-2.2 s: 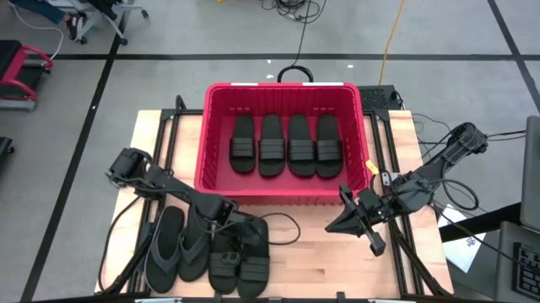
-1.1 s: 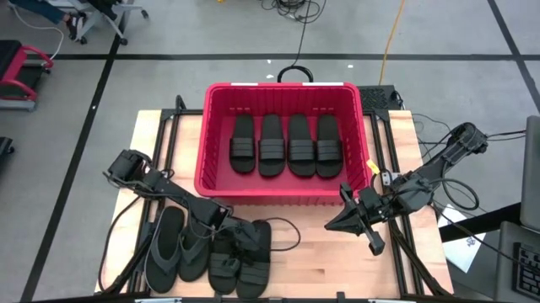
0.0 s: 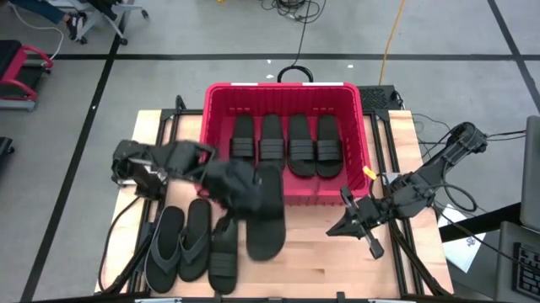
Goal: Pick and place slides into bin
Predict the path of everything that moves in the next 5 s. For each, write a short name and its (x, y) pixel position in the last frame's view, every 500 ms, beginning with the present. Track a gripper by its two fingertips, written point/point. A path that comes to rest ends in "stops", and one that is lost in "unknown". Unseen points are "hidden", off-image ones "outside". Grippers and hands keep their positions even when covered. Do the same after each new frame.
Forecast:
black slide sandal: (266, 211) (273, 153) (275, 122) (280, 124) (284, 123) (284, 123) (283, 125) (287, 125) (305, 129) (321, 132) (326, 138)
robot's left gripper: (258, 224)/(258, 224) (264, 164)/(264, 164) (268, 129)/(268, 129) (277, 134)/(277, 134) (278, 130)/(278, 130) (279, 134)/(279, 134) (278, 134)/(278, 134) (280, 133)/(280, 133) (285, 128)/(283, 135) (277, 116)/(273, 127) (268, 110)/(268, 110)
robot's right gripper: (329, 234)/(329, 234) (314, 195)/(314, 195) (305, 151)/(305, 151) (314, 131)/(314, 129) (299, 133)/(299, 120) (292, 131)/(291, 120) (291, 142)/(289, 132) (292, 138)/(292, 138) (309, 140)/(309, 140) (326, 138)/(326, 138) (329, 147)/(329, 147)

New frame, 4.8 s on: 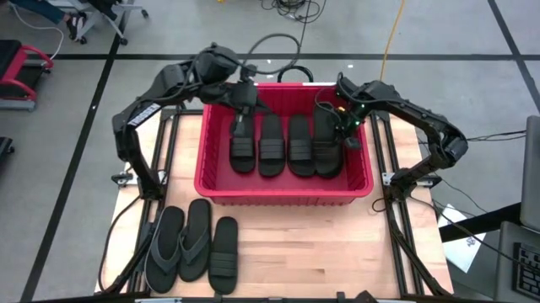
robot's left gripper: (269, 110)/(269, 111) (269, 111)/(269, 111) (269, 110)/(269, 111) (269, 112)/(269, 113) (265, 120)/(265, 120) (264, 123)/(264, 123) (258, 123)/(258, 124) (246, 141)/(246, 141) (252, 145)/(252, 145) (253, 169)/(253, 169) (222, 197)/(222, 197)
robot's right gripper: (330, 145)/(330, 145) (330, 145)/(330, 145) (335, 145)/(335, 145) (338, 142)/(338, 142) (339, 141)/(339, 139) (338, 131)/(340, 124) (327, 124)/(327, 123) (321, 125)/(321, 125) (336, 134)/(336, 134) (352, 169)/(352, 169) (358, 174)/(358, 174)

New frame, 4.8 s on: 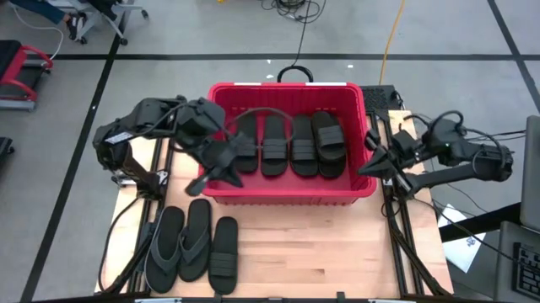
black slide sandal: (224, 255) (224, 255) (224, 255) (224, 255) (224, 255) (228, 263) (222, 228) (215, 193) (209, 158) (261, 129) (284, 128)
robot's left gripper: (241, 188)/(241, 188) (214, 214)/(214, 214) (231, 242)/(230, 243) (229, 254)/(225, 264) (221, 249)/(215, 264) (228, 268)/(222, 281) (215, 285)/(215, 286) (196, 266)/(196, 266) (208, 183)/(208, 183) (252, 138)/(252, 138) (286, 146)/(286, 146)
robot's right gripper: (358, 172)/(358, 172) (349, 187)/(349, 187) (364, 203)/(364, 203) (371, 200)/(371, 200) (365, 201)/(365, 201) (366, 201)/(366, 201) (366, 201)/(366, 201) (365, 201)/(365, 201) (364, 172)/(364, 172) (364, 167)/(364, 167) (362, 151)/(362, 151)

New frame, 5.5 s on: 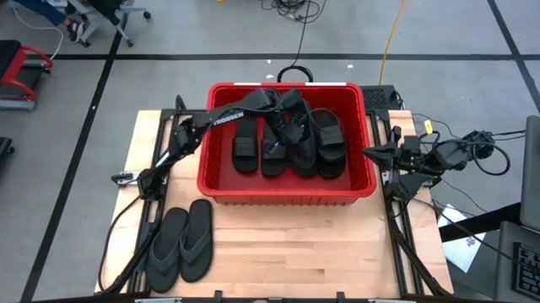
robot's left gripper: (295, 149)/(295, 149) (298, 149)/(298, 149) (304, 142)/(301, 146) (304, 136)/(299, 145) (302, 143)/(302, 143) (298, 148)/(298, 148) (295, 155)/(295, 155) (303, 142)/(302, 144) (308, 128)/(304, 137) (311, 118)/(307, 127) (304, 97)/(302, 107)

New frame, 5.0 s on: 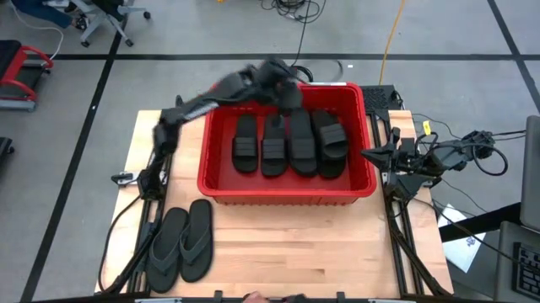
robot's left gripper: (304, 97)/(302, 107) (242, 112)/(242, 112) (238, 144)/(238, 144) (247, 141)/(247, 141) (236, 130)/(236, 130) (236, 126)/(236, 126) (235, 122)/(235, 122) stops
robot's right gripper: (360, 153)/(360, 153) (358, 162)/(358, 162) (354, 141)/(354, 141) (337, 130)/(337, 130) (327, 103)/(327, 103) (308, 114)/(307, 108) (306, 137)/(303, 129) (309, 147)/(307, 139) (305, 145)/(304, 143) (311, 140)/(311, 140) (313, 133)/(313, 133)

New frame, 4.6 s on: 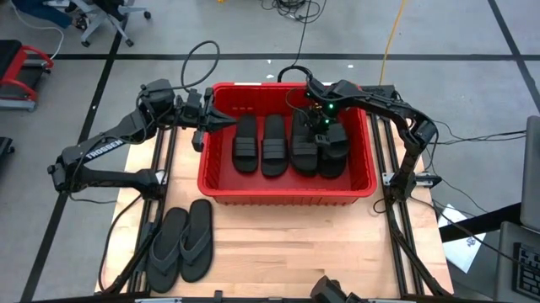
robot's left gripper: (235, 122)/(235, 122) (235, 122)/(235, 122) (235, 125)/(235, 125) (233, 129)/(233, 129) (207, 163)/(207, 164) (188, 190)/(188, 190) (213, 209)/(213, 209) (206, 216)/(206, 216) (191, 263)/(191, 263) (198, 252)/(198, 260) (197, 240)/(200, 252)
robot's right gripper: (312, 139)/(312, 139) (313, 132)/(313, 132) (309, 128)/(309, 123) (307, 127)/(309, 117) (283, 145)/(283, 143) (296, 178)/(296, 178) (334, 197)/(334, 197) (331, 195)/(331, 195) (326, 189)/(326, 189) (325, 190)/(324, 188) (327, 195)/(325, 187)

